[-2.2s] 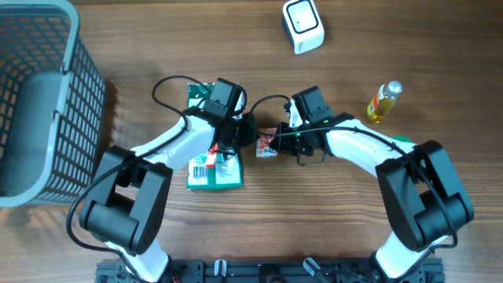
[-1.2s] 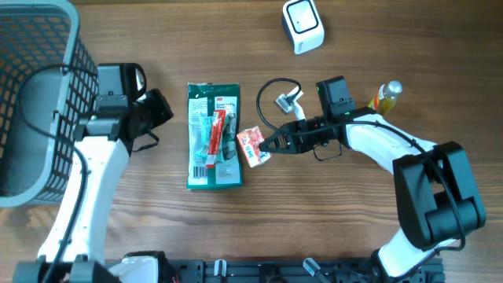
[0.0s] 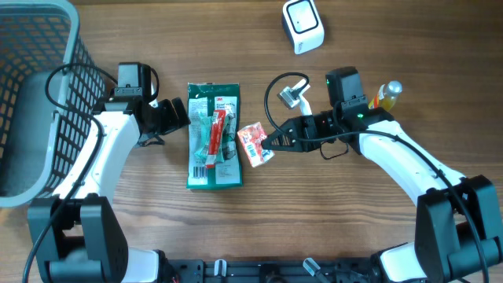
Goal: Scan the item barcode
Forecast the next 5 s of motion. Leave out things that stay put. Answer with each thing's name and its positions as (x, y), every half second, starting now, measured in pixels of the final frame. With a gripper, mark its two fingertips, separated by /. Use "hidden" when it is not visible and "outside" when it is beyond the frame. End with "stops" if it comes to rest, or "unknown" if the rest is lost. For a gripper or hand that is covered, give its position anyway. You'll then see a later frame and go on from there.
small red tissue packet: (255, 145) (258, 146) (281, 113) (315, 45) (319, 8) hidden hidden hidden (331, 135) (329, 139) (329, 141)
robot's right gripper: (264, 145)/(263, 145) (262, 143)/(262, 143) (284, 133)/(285, 133) (340, 47)/(341, 47) (323, 15)/(324, 14) outside (315, 13)/(315, 12) (349, 70)/(350, 69) (335, 135)/(337, 135) (325, 141)/(337, 141) (312, 129)/(326, 130)

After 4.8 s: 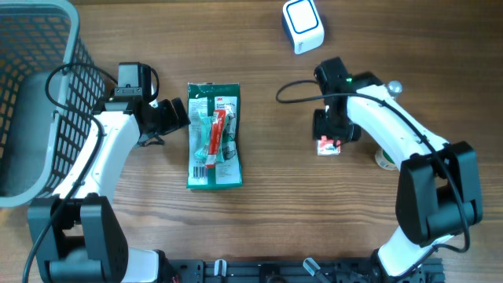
small red tissue packet: (329, 141) (329, 141) (341, 153) (344, 156) stops
robot's right gripper: (320, 135)/(340, 136) (308, 130)/(321, 131) (325, 149)/(339, 149) (317, 145)/(322, 146) (330, 161)/(333, 161) (311, 151)/(313, 152) (243, 116)/(274, 115) (218, 135)/(229, 132) (212, 152)/(222, 151) (210, 158)/(219, 158) (212, 162)/(212, 162)

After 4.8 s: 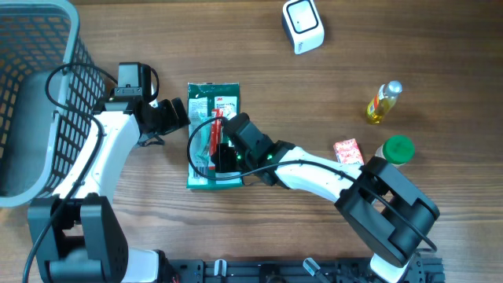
long red stick sachet: (215, 139) (221, 141) (251, 162) (250, 171) (251, 176) (249, 142) (260, 129) (263, 128) (264, 128) (264, 128) (270, 120)
robot's right gripper: (213, 159)/(214, 159) (227, 161)/(227, 161) (261, 182)/(261, 182) (269, 198)/(269, 197) (269, 198)/(269, 198) (255, 163)/(255, 162) (267, 148)/(267, 148) (267, 148)/(268, 148) (267, 148)/(268, 148) (268, 148)/(268, 148) (275, 138)/(276, 138)

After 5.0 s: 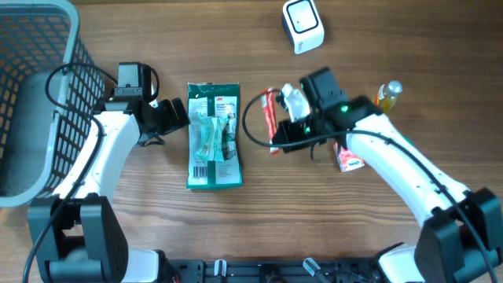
long red stick sachet: (270, 120) (287, 82) (304, 43) (315, 22) (320, 56) (332, 113) (345, 135) (352, 148) stops
robot's left gripper: (152, 133)/(186, 118) (152, 133)/(186, 118) (152, 133)/(186, 118) (152, 133)/(186, 118) (152, 133)/(186, 118) (152, 133)/(186, 118) (152, 133)/(186, 118) (152, 133)/(186, 118) (152, 133)/(186, 118) (153, 129)/(186, 115) (193, 128)/(196, 127)
robot's right gripper: (275, 138)/(276, 138) (309, 51)/(309, 50) (326, 34)/(327, 33) (329, 39)/(329, 38) (331, 33)/(331, 33) (324, 145)/(324, 145) (345, 153)/(346, 153) (340, 158)/(355, 155) (276, 123)/(292, 123) (235, 131)/(250, 131) (232, 128)/(247, 129)

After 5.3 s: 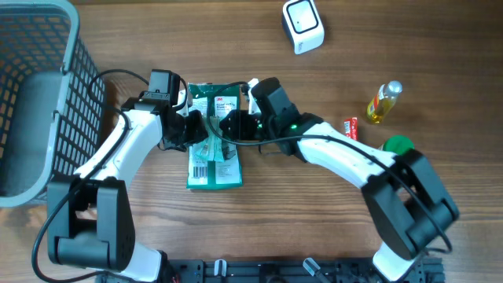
small mint green pouch: (211, 138) (211, 138) (216, 140) (227, 142) (238, 144) (242, 145) (244, 147) (251, 149) stops
robot's left gripper: (200, 138)/(206, 135) (199, 139)/(205, 137) (199, 146)/(203, 144) (227, 138)/(227, 138) (240, 147)/(240, 147) (247, 147)/(247, 147) (241, 148)/(241, 148) (239, 148)/(241, 147) (250, 148)/(250, 148) (252, 155)/(252, 155) (251, 157)/(251, 157)
robot's right gripper: (221, 125)/(236, 125) (215, 130)/(227, 132) (218, 135)/(219, 135) (241, 138)/(242, 138) (244, 138)/(250, 140) (247, 133)/(254, 135) (253, 138)/(253, 138) (260, 138)/(264, 139) (266, 126)/(266, 126) (259, 133)/(259, 133) (264, 140)/(265, 140)

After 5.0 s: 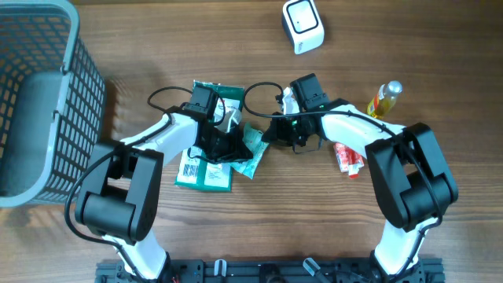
robot's left gripper: (251, 157)/(251, 157) (248, 140)/(248, 140) (240, 150)/(240, 150) (238, 148)/(238, 148) (234, 139)/(234, 139) (233, 156)/(233, 156) (233, 158)/(233, 158) (233, 158)/(233, 158) (232, 157)/(232, 157) (231, 158)/(231, 158) (226, 151)/(226, 151)
robot's right gripper: (264, 140)/(265, 140) (259, 135)/(259, 135) (252, 148)/(252, 148) (255, 158)/(255, 158) (255, 158)/(255, 158) (255, 157)/(255, 157) (255, 157)/(255, 157) (256, 153)/(256, 153) (246, 124)/(246, 124) (246, 130)/(246, 130) (243, 127)/(247, 128)

